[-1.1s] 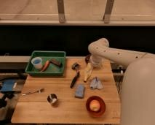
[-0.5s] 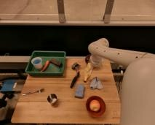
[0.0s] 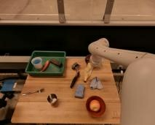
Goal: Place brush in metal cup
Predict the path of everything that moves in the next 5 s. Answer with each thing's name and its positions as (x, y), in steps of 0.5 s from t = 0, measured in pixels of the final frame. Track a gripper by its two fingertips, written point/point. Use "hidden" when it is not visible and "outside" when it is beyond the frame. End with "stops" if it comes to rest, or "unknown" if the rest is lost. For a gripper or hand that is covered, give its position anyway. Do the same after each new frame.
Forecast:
robot's right gripper: (89, 71)/(103, 67) (89, 71)/(103, 68) (89, 71)/(103, 67) (81, 72)/(94, 65) (72, 73)/(83, 65) (71, 72)/(81, 65) (71, 74)/(81, 66) (73, 75)/(83, 68) (73, 75)/(83, 70) (72, 76)/(80, 71) (75, 75)/(77, 73)

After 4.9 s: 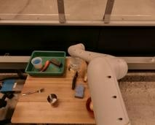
black-handled dish brush: (74, 76) (75, 77) (76, 73) (81, 69) (78, 73) (76, 76) (73, 81) (68, 86) (63, 91) (61, 95) (61, 98)
blue sponge: (80, 91) (86, 92) stops
robot's right gripper: (74, 75)/(78, 73) (76, 74)/(77, 73) (78, 70)/(78, 69) (82, 66)/(82, 65) (78, 70)/(79, 70) (75, 75)/(75, 75) (74, 76)/(75, 75) (67, 83)/(68, 82) (62, 88)/(62, 88) (59, 94)/(59, 93) (59, 99)/(60, 93)

